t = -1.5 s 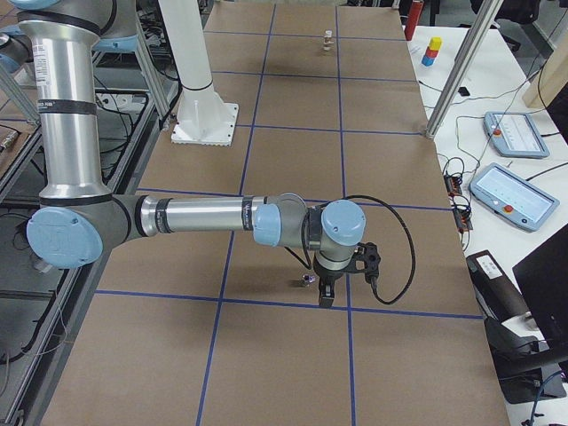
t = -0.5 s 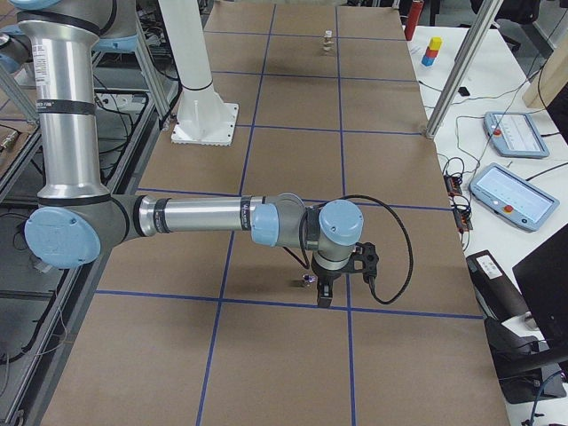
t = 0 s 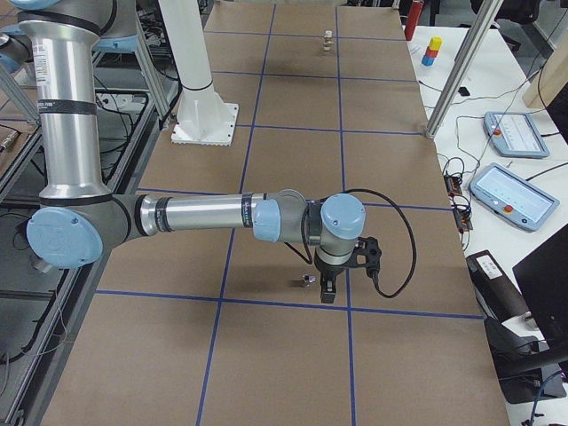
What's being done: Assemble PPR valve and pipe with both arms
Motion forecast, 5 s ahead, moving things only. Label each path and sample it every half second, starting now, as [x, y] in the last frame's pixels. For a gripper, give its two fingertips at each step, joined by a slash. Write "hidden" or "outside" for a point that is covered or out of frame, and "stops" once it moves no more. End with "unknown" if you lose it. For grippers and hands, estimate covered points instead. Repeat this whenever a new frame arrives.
robot's left gripper: outside outside outside [330, 1]/[328, 8] [329, 12]/[328, 19] [332, 22]/[331, 29] [332, 29]/[330, 37] [330, 32]/[329, 40] stops

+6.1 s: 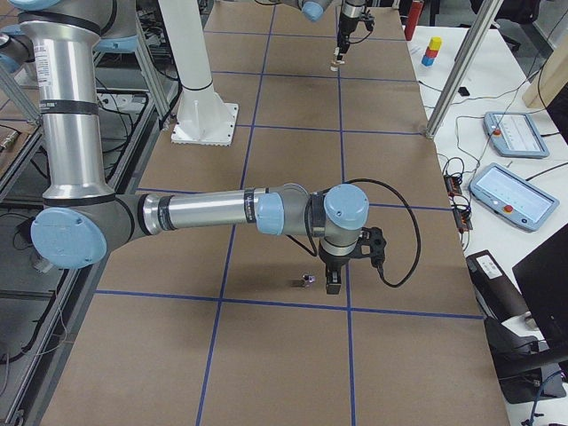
white PPR valve: [336, 60] [332, 82] [329, 103] [326, 119] stops
robot's left gripper: [337, 63]/[339, 69] [336, 96]/[338, 102] [329, 110]/[330, 117] [327, 114]/[328, 120] [327, 115]/[328, 121] [328, 116]/[328, 122] [327, 112]/[328, 123] [329, 103]/[330, 115] [332, 65]/[333, 75] [332, 38]/[330, 48] [331, 34]/[329, 44]
robot's right gripper: [330, 255]/[331, 287] [329, 255]/[330, 287] [329, 256]/[329, 287] [328, 256]/[329, 288] [328, 256]/[329, 288] [329, 257]/[329, 289] [329, 257]/[330, 288] [331, 254]/[333, 285] [335, 241]/[339, 270] [317, 256]/[323, 283] [305, 261]/[313, 286]

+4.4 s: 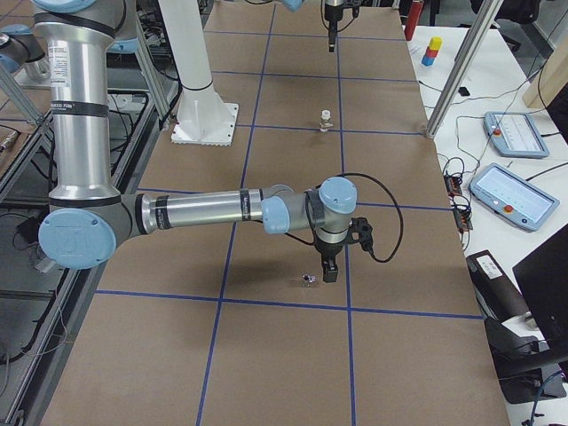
small metal pipe fitting: [308, 280] [308, 280] [308, 280] [308, 280] [308, 280] [308, 280] [308, 280] [312, 276] [321, 267] [338, 201] [352, 130]
robot's left gripper: [332, 42]/[331, 52] [331, 34]/[329, 44] [331, 34]/[329, 44] [331, 35]/[329, 44] [331, 35]/[329, 44] [330, 35]/[329, 45] [330, 35]/[328, 44] [330, 35]/[328, 44] [330, 34]/[328, 44] [330, 29]/[327, 39] [331, 21]/[327, 30]
robot's right gripper: [321, 252]/[327, 279] [307, 259]/[315, 285] [302, 264]/[310, 289] [306, 262]/[315, 287] [305, 266]/[313, 287] [305, 270]/[311, 288] [305, 274]/[309, 286] [306, 276]/[308, 284] [317, 261]/[319, 269] [358, 191]/[360, 197] [352, 124]/[353, 129]

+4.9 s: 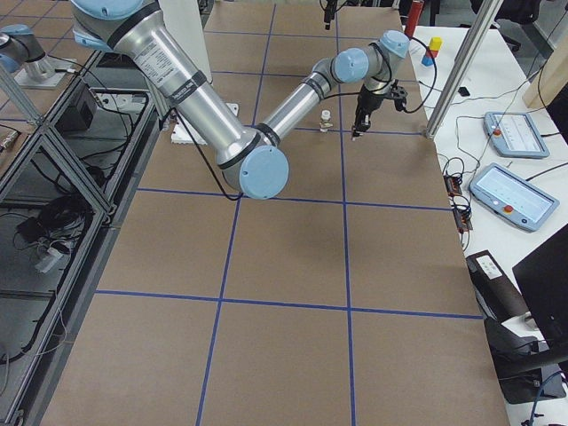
small metal pipe fitting: [355, 135] [340, 106] [335, 105] [333, 107] [330, 108] stops
robot's right gripper: [355, 134]/[356, 139] [339, 100]/[339, 104] [331, 100]/[329, 104] [331, 102]/[330, 105] [331, 104]/[330, 107] stops

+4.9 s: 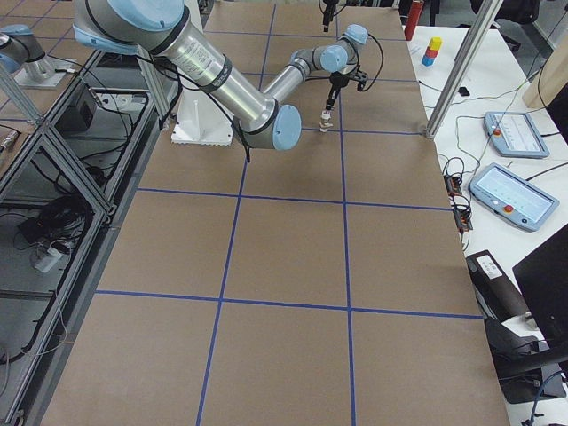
robot's left gripper: [330, 23]/[325, 33] [329, 23]/[325, 33] [329, 23]/[325, 33] [329, 23]/[325, 33] [330, 23]/[325, 33] [330, 23]/[326, 33] [330, 23]/[325, 33] [332, 11]/[326, 20] outside/[327, 1] outside outside
robot's right gripper: [328, 106]/[327, 110] [327, 108]/[326, 111] [326, 108]/[325, 112] [326, 108]/[325, 111] [327, 107]/[326, 112] [329, 101]/[325, 113] [339, 94]/[335, 107] [349, 151]/[353, 168] [356, 223]/[364, 248] [351, 269]/[358, 299] [340, 289]/[343, 322]

